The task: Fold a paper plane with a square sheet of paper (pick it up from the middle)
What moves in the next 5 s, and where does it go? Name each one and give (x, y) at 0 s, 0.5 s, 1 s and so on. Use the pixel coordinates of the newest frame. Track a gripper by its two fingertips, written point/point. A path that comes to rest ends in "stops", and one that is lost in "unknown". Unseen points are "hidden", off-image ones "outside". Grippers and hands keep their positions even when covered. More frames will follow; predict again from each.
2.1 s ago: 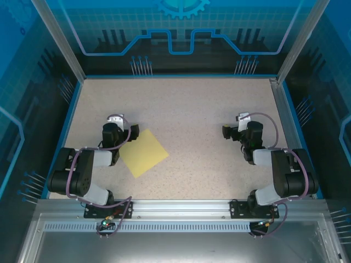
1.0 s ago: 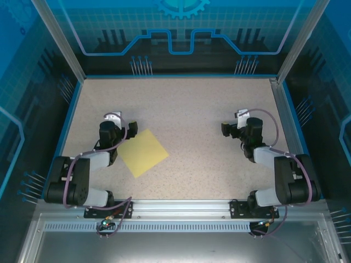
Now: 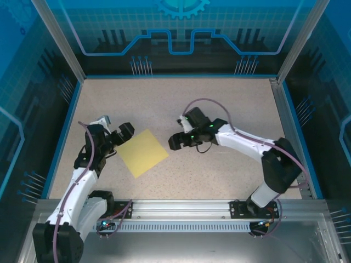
yellow square paper sheet: (141, 153) (141, 153) (141, 153) (177, 148) (185, 148) (185, 148) (188, 149) stops
robot's left gripper: (116, 134)/(130, 126) (109, 146)/(124, 135) (105, 150)/(120, 138) (122, 144)/(136, 135) (139, 142)/(154, 136) (132, 139)/(148, 132) (134, 140)/(150, 133) (146, 139)/(162, 134) (153, 139)/(169, 134) (143, 136)/(159, 130) (142, 137)/(159, 130)
robot's right gripper: (171, 145)/(185, 142) (145, 146)/(158, 142) (142, 149)/(154, 147) (178, 150)/(190, 150) (186, 143)/(198, 142) (166, 156)/(177, 154) (176, 162)/(187, 159) (190, 139)/(201, 140) (187, 141)/(201, 141) (185, 154)/(201, 147) (186, 153)/(200, 148)

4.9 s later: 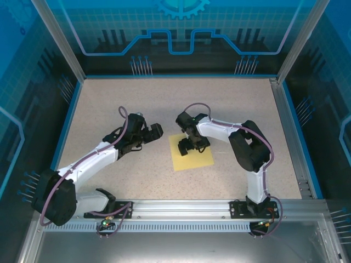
robot's right gripper: (185, 154)/(201, 148) (188, 152)/(199, 148) (179, 150)/(197, 146) (181, 152)/(196, 147) (179, 151)/(196, 147) (179, 154)/(197, 149) (182, 153)/(195, 149) (183, 152)/(191, 150) (183, 146)/(189, 146) (180, 144)/(196, 142) (180, 156)/(197, 150)

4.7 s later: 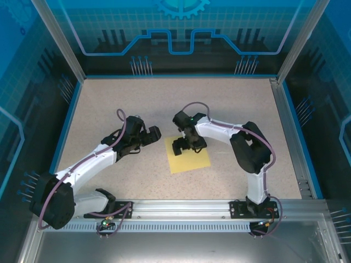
yellow square paper sheet: (187, 152) (187, 152) (187, 150) (186, 143) (188, 146) (191, 149) (190, 149) (183, 144) (179, 146) stops
robot's left gripper: (140, 140)/(157, 133) (139, 140)/(156, 133) (139, 140)/(156, 133) (140, 140)/(157, 133) (152, 140)/(168, 134) (159, 141)/(174, 136) (161, 141)/(177, 136) (157, 138)/(173, 133) (157, 138)/(173, 133) (157, 138)/(171, 134) (159, 139)/(170, 134)
robot's right gripper: (179, 153)/(197, 148) (182, 155)/(196, 150) (184, 152)/(191, 150) (183, 139)/(188, 140) (187, 146)/(197, 149) (195, 149)/(205, 151) (193, 152)/(198, 153) (184, 143)/(188, 146) (181, 150)/(189, 153) (185, 147)/(195, 149) (185, 150)/(196, 151)

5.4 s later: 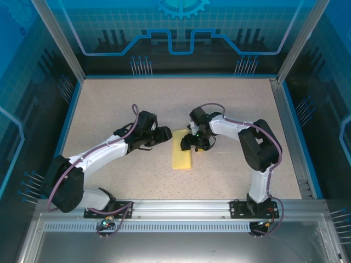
robot's left gripper: (159, 139)/(169, 135) (160, 139)/(168, 135) (161, 140)/(167, 137) (168, 143)/(168, 142) (173, 145)/(173, 145) (174, 147)/(174, 147) (174, 146)/(174, 146) (166, 141)/(166, 141) (166, 142)/(166, 142) (168, 144)/(168, 144) (174, 147)/(174, 147)

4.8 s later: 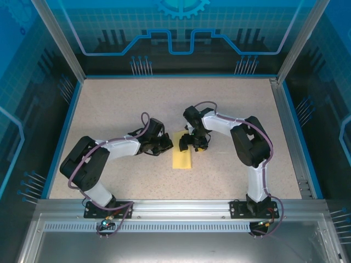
robot's right gripper: (185, 153)/(198, 153) (185, 153)/(198, 153) (184, 152)/(197, 151) (190, 145)/(192, 146) (185, 148)/(185, 148) (188, 153)/(188, 153) (188, 153)/(188, 153) (190, 160)/(190, 160) (189, 165)/(189, 165) stops

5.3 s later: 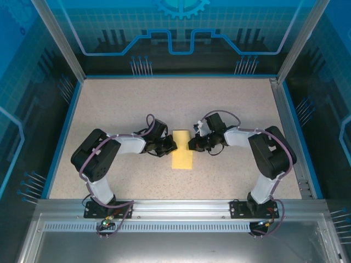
robot's right gripper: (187, 149)/(187, 149) (188, 149)/(188, 149) (190, 142)/(190, 142) (190, 141)/(190, 141) (189, 139)/(189, 139) (189, 137)/(189, 137) (190, 134)/(190, 134) (190, 134)/(190, 134) (191, 132)/(191, 132) (192, 132)/(193, 132) (190, 163)/(191, 164)

